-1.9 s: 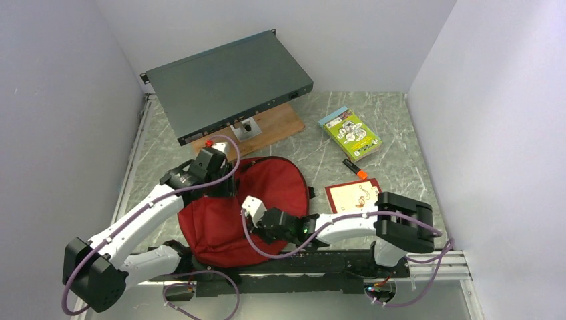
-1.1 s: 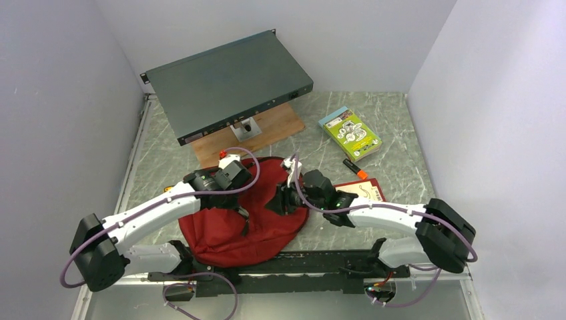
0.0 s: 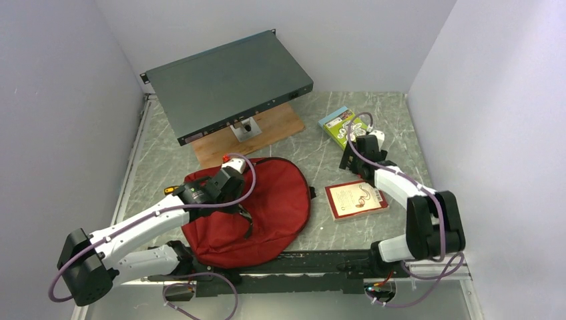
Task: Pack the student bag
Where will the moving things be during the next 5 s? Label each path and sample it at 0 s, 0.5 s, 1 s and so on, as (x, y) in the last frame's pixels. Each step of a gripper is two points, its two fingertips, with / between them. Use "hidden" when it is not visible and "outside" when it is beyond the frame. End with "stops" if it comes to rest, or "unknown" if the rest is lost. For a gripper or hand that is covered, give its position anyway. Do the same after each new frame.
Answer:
black marker with orange cap: (355, 169) (351, 170) (343, 169) (295, 171) (251, 207) (244, 206) (240, 203) (239, 205) (238, 205) hidden hidden
right gripper: (341, 167)/(353, 173) (343, 170)/(353, 172) (339, 171)/(347, 172) (293, 169)/(299, 173) (248, 203)/(254, 206) (244, 200)/(249, 203) (241, 196)/(245, 200) (242, 200)/(249, 205) (245, 206)/(258, 211) (246, 208)/(253, 213) (253, 207)/(260, 212)

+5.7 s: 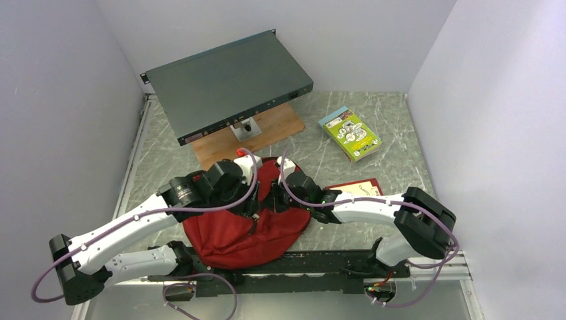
left gripper: (256, 214)/(251, 217) (260, 224)/(253, 225) (262, 233)/(254, 233) (259, 232)/(252, 233) (256, 231)/(251, 233) (256, 228)/(251, 230) (256, 220)/(251, 222) (253, 202)/(248, 203) (246, 176)/(241, 176) (246, 175)/(241, 176) (252, 191)/(246, 192)
right gripper: (263, 204)/(270, 210) (267, 203)/(274, 209) (271, 202)/(277, 207) (270, 203)/(276, 208) (269, 204)/(275, 208) (263, 221)/(272, 227) (257, 230)/(265, 236) (254, 230)/(258, 235) (256, 233)/(260, 239) (265, 223)/(275, 234) (279, 190)/(291, 201)

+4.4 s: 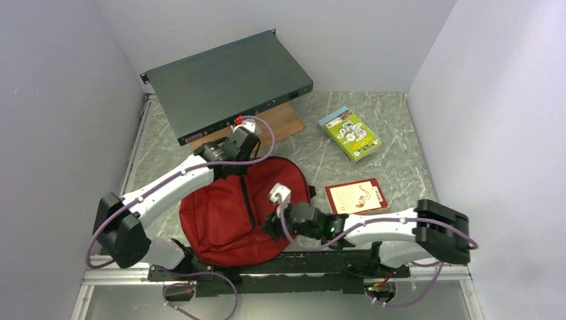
left gripper: (245, 173)/(241, 174) (253, 189)/(247, 190) (245, 202)/(240, 203) (236, 204)/(232, 206) (235, 205)/(231, 208) (235, 205)/(231, 208) (235, 205)/(231, 208) (235, 205)/(231, 208) (238, 205)/(233, 209) (236, 205)/(232, 209) (243, 197)/(237, 205)
right gripper: (263, 227)/(272, 238) (280, 192)/(293, 204) (267, 174)/(277, 183) (258, 165)/(263, 170) (250, 169)/(255, 172) (246, 168)/(250, 171) (245, 168)/(250, 171) (254, 166)/(257, 168) (267, 156)/(269, 160) (287, 155)/(289, 158) (291, 157)/(292, 161)

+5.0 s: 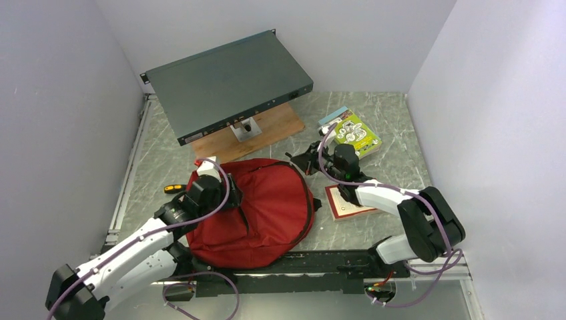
left gripper: (241, 198)/(236, 206) (271, 178)/(261, 187) (284, 174)/(272, 181) (276, 171)/(272, 174) (268, 171)/(263, 173) (261, 171)/(257, 174) (261, 170)/(254, 175) (273, 175)/(261, 181) (288, 192)/(274, 193) (284, 187)/(272, 188) (287, 195)/(277, 194)
right gripper: (291, 157)/(293, 161) (286, 156)/(288, 159) (286, 156)/(287, 160) (286, 157)/(288, 160) (294, 165)/(296, 168) (296, 197)/(298, 200) (294, 213)/(296, 216) stops

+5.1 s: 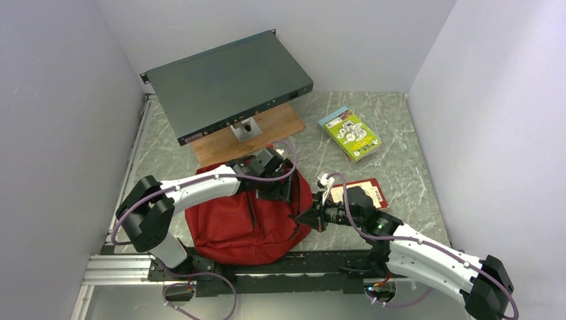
left gripper: (290, 200)/(279, 199) (278, 188)/(272, 188) (275, 188)/(270, 189) (265, 183)/(260, 185) (263, 186)/(258, 187) (260, 186)/(256, 187) (262, 188)/(257, 190) (265, 191)/(261, 193) (268, 193)/(264, 196) stops
right gripper: (295, 217)/(297, 220) (293, 223)/(295, 226) (277, 235)/(280, 238) (285, 225)/(287, 228) (266, 235)/(270, 238) (273, 233)/(287, 243) (296, 210)/(309, 222) (323, 183)/(333, 197) (351, 156)/(358, 171) (358, 145)/(363, 158) (362, 146)/(366, 151)

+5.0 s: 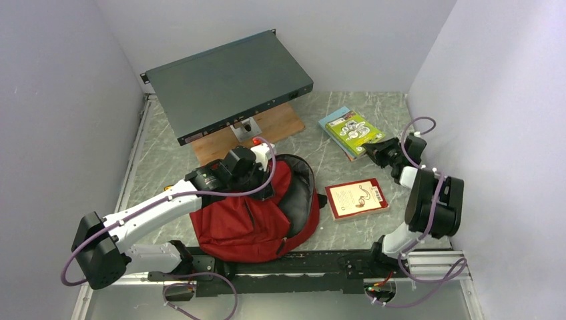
lime green book: (356, 133) (363, 114) (352, 88) (328, 79) (305, 95) (324, 106) (357, 118) (347, 142) (333, 165) (319, 182) (312, 190)
left gripper: (270, 195)/(265, 198) (288, 187)/(275, 194) (300, 136)/(283, 152) (303, 103)/(281, 126) (298, 106)/(275, 129) (305, 126)/(284, 145) (311, 164)/(295, 176) (294, 177)/(283, 185) (275, 187)/(268, 191) (266, 186)/(262, 190) (268, 180)/(264, 185)
right gripper: (363, 146)/(366, 151) (370, 131)/(373, 137) (364, 110)/(367, 116) (346, 104)/(350, 109) (323, 114)/(327, 120) (331, 118)/(336, 124) (357, 127)/(361, 135) (349, 148)/(353, 154) (338, 167)/(342, 172) (324, 182)/(328, 186) (316, 189)/(320, 192)

